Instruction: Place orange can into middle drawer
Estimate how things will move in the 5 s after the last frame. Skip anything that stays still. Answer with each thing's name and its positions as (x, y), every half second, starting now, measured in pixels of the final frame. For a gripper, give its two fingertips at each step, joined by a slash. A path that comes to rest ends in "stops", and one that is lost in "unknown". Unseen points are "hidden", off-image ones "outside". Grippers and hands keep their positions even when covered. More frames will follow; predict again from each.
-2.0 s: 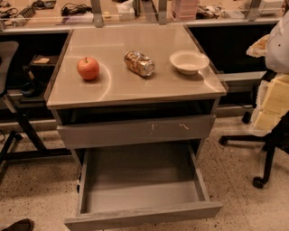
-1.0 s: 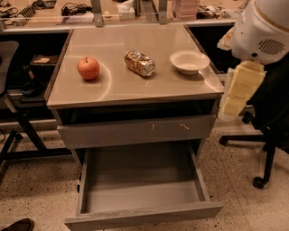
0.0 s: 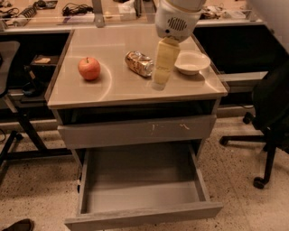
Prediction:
robot gripper: (158, 88)/(161, 29) (150, 84)/(156, 28) (142, 75)/(151, 26) (138, 69)/(150, 25) (134, 65)/(147, 26) (130, 66)/(144, 30) (126, 67)/(140, 34) (124, 71)/(138, 40) (124, 76)/(137, 47) (126, 76)/(137, 52) (129, 73)/(135, 59)

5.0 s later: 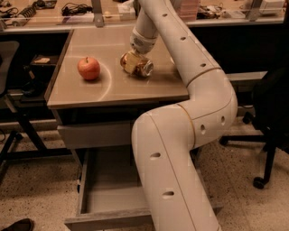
orange soda can: (137, 65) (137, 63) (138, 61) (140, 60) (144, 58) (147, 58) (147, 64) (149, 78) (151, 100) (151, 109) (150, 134)
robot gripper: (129, 73)/(135, 59) (129, 71)/(136, 57) (130, 69)/(136, 55) (132, 67)/(138, 53) (136, 66)/(142, 51) (139, 66)/(145, 51) (138, 72)/(144, 56) (139, 85)/(146, 70) (140, 107)/(148, 92) (140, 116)/(148, 101) (139, 140)/(149, 126)

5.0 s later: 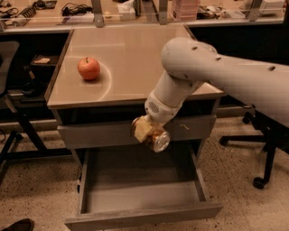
orange soda can: (150, 134) (151, 150) (155, 159) (159, 170) (159, 173) (157, 175) (154, 174) (154, 176) (148, 181) (140, 183) (138, 185)
robot gripper: (139, 140)/(149, 126) (140, 155)/(149, 143) (143, 164)/(153, 152) (146, 174)/(157, 163) (147, 177)/(158, 167) (146, 178)/(156, 169) (144, 176)/(154, 168) (144, 177)/(154, 170) (137, 182)/(149, 176) (131, 184)/(142, 178) (129, 186)/(140, 181)

